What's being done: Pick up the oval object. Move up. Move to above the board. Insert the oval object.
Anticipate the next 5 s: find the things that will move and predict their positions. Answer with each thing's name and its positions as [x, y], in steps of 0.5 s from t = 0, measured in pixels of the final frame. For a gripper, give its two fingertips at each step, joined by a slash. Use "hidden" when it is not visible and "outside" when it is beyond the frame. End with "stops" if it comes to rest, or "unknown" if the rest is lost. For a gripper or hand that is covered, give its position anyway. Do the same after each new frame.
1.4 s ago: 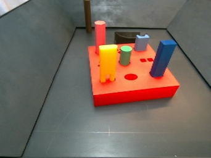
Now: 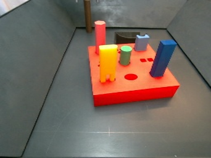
brown oval peg: [88, 16] [88, 16] [88, 16] [87, 16] [87, 15] [87, 10] [84, 7] [82, 4] [82, 3] [87, 4] [96, 6]
gripper: [97, 2]/[79, 2] [96, 8]/[79, 9] [92, 9]/[84, 10] [91, 10]/[83, 10] [91, 8]/[83, 9] outside outside outside outside outside outside

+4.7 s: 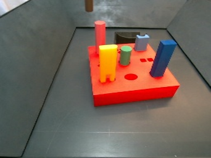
brown oval peg: [89, 5] [100, 7] [105, 9] [112, 10] [120, 12] [130, 14] [132, 17] [137, 24] [141, 34] [137, 41] [133, 49]
gripper: outside outside outside outside outside outside outside [147, 8]/[139, 4] [150, 31]/[145, 24] [146, 41]/[144, 33] [139, 47]/[138, 39]

